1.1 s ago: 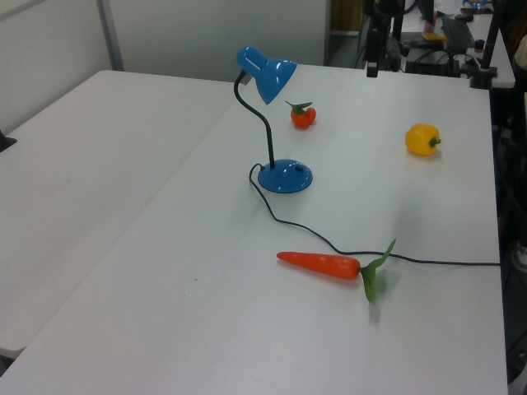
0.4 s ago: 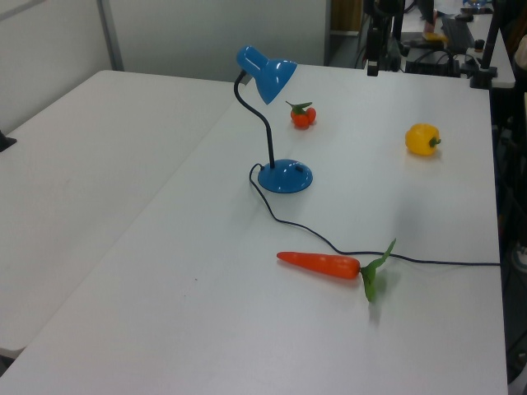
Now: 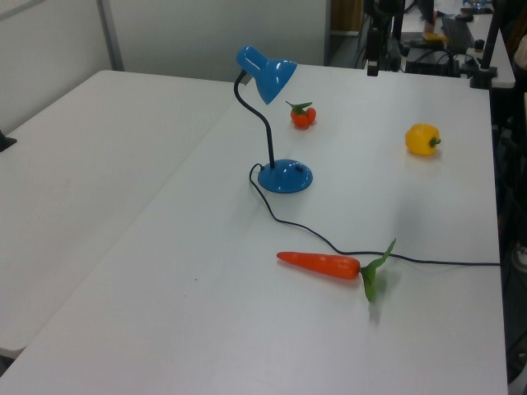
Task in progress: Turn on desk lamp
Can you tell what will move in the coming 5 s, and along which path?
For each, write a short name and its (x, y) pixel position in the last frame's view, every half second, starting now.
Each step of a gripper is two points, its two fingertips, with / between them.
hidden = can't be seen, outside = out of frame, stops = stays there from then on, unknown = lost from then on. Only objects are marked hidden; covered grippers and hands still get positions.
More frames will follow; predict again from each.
black robot gripper: (372, 76)/(373, 73) (373, 76)/(374, 74) (376, 72)/(377, 69) (378, 79)/(378, 76) (362, 107)/(363, 104) (343, 135)/(343, 132) (321, 152)/(322, 149) (304, 157)/(305, 155) (297, 163)/(298, 160) (296, 165)/(296, 163) (295, 168)/(296, 165)

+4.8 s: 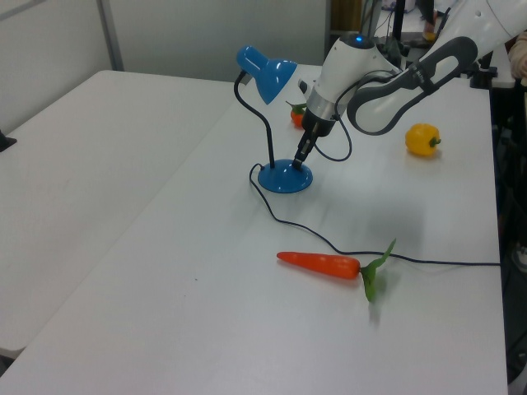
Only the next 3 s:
black robot gripper: (296, 168)/(296, 165) (295, 167)/(295, 165) (293, 168)/(294, 165) (295, 167)/(296, 165) (336, 144)/(337, 142) (371, 89)/(372, 86) (376, 84)/(377, 82)

